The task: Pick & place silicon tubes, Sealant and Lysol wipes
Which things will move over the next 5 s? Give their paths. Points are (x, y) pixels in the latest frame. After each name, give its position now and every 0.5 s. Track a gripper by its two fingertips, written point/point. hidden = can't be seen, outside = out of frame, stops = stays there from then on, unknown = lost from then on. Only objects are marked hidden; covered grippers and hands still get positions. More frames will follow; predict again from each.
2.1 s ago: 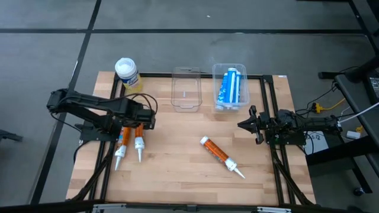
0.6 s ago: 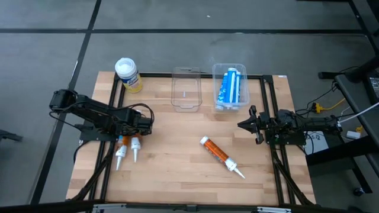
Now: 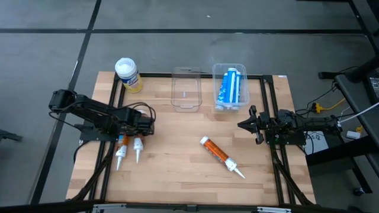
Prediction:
orange sealant tube with white nozzle: (139, 134) (156, 126) (173, 104) (178, 86) (186, 85) (185, 83) (182, 86) (181, 87) (180, 87) (179, 88) (182, 90)
robot's left gripper: (137, 135)/(145, 135) (155, 127)/(162, 127) (177, 105)/(182, 105) (181, 87)/(184, 85) (189, 87)/(193, 85) (187, 85)/(192, 84) (182, 88)/(188, 87) (179, 91)/(185, 89) stops

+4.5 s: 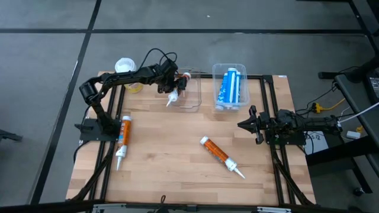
orange sealant tube with white nozzle: (179, 88) (182, 90) (185, 91) stops
robot's left gripper: (179, 91)/(185, 89) (180, 90)/(187, 88) (180, 90)/(188, 88) (183, 88)/(190, 86) (181, 88)/(187, 87) (160, 103)/(167, 105) (142, 113)/(150, 115) (137, 118)/(146, 122) (135, 126)/(144, 133) (122, 133)/(132, 140) (118, 139)/(128, 145)

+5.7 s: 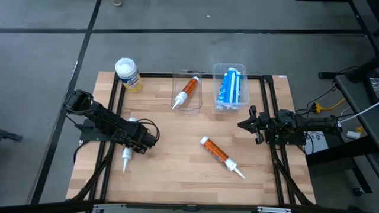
orange sealant tube with white nozzle: (129, 142) (132, 143) (135, 145) (142, 137) (153, 124) (165, 104) (168, 95) (178, 95) (193, 87) (189, 65) (180, 45)
robot's left gripper: (124, 146)/(134, 151) (129, 147)/(140, 152) (130, 148)/(137, 150) (132, 145)/(139, 149) (149, 128)/(156, 131) (166, 108)/(172, 110) (167, 100)/(173, 101) (174, 101)/(180, 102) (199, 94)/(200, 95) (198, 72)/(194, 75) (188, 51)/(187, 56)

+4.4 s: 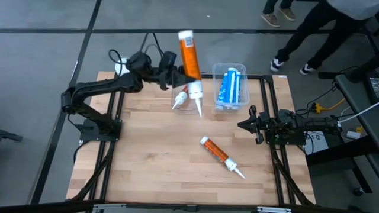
orange sealant tube with white nozzle: (191, 69) (182, 49) (181, 45) (186, 53) (190, 61) (192, 70) (192, 78) (191, 88) (189, 91) (186, 93) (187, 98)
robot's left gripper: (199, 77)/(195, 79) (190, 55)/(188, 60) (181, 47)/(184, 52) (181, 53)/(186, 58) (190, 67)/(196, 71) (189, 76)/(195, 80) (191, 83)/(197, 85) (188, 94)/(194, 95) (187, 100)/(194, 101) (181, 100)/(188, 101) (182, 104)/(189, 105)

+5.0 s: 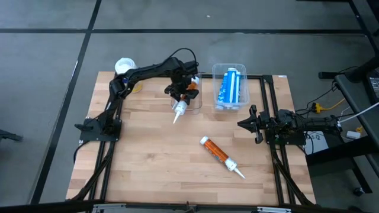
robot's left gripper: (182, 104)/(189, 105) (182, 104)/(189, 106) (182, 104)/(189, 106) (183, 103)/(191, 105) (185, 101)/(194, 102) (193, 89)/(201, 91) (196, 86)/(203, 92) (183, 93)/(191, 100) (180, 98)/(188, 105) (177, 104)/(185, 110) (177, 103)/(186, 109)

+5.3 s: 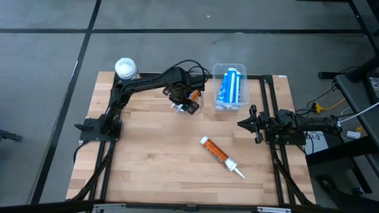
robot's left gripper: (179, 105)/(184, 109) (181, 106)/(182, 106) (182, 107)/(182, 107) (186, 103)/(186, 103) (188, 102)/(188, 102) (198, 100)/(198, 100) (204, 108)/(204, 108) (211, 119)/(211, 119) (213, 126)/(213, 127) (211, 128)/(211, 131) (213, 129)/(213, 133)

